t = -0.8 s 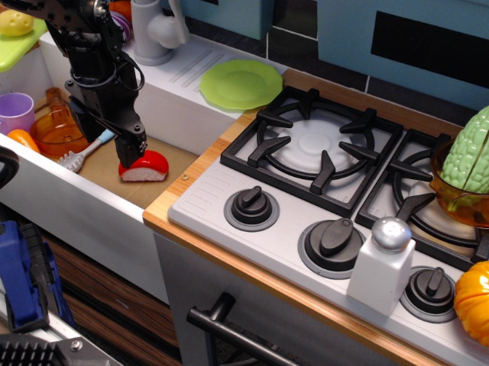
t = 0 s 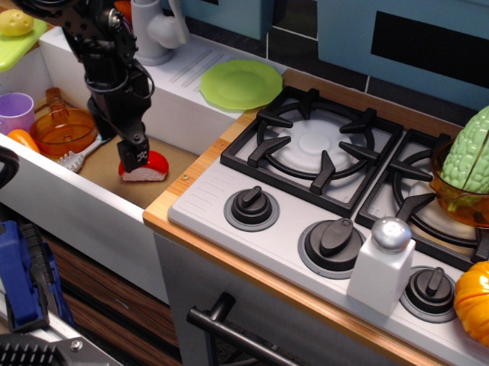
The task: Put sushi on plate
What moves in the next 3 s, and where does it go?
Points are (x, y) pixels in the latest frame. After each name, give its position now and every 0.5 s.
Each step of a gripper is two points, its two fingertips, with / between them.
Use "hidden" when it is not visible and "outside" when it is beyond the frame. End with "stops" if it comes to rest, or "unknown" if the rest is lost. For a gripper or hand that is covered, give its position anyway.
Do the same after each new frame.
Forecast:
red and white sushi: (144, 166) (144, 166) (144, 166) (146, 165) (167, 111) (197, 92) (228, 73)
black gripper: (131, 169)/(105, 138) (138, 174)/(119, 144) (144, 180)/(132, 151) (140, 186)/(135, 163) (160, 131)/(152, 113) (192, 111)/(182, 93) (223, 90)/(211, 73)

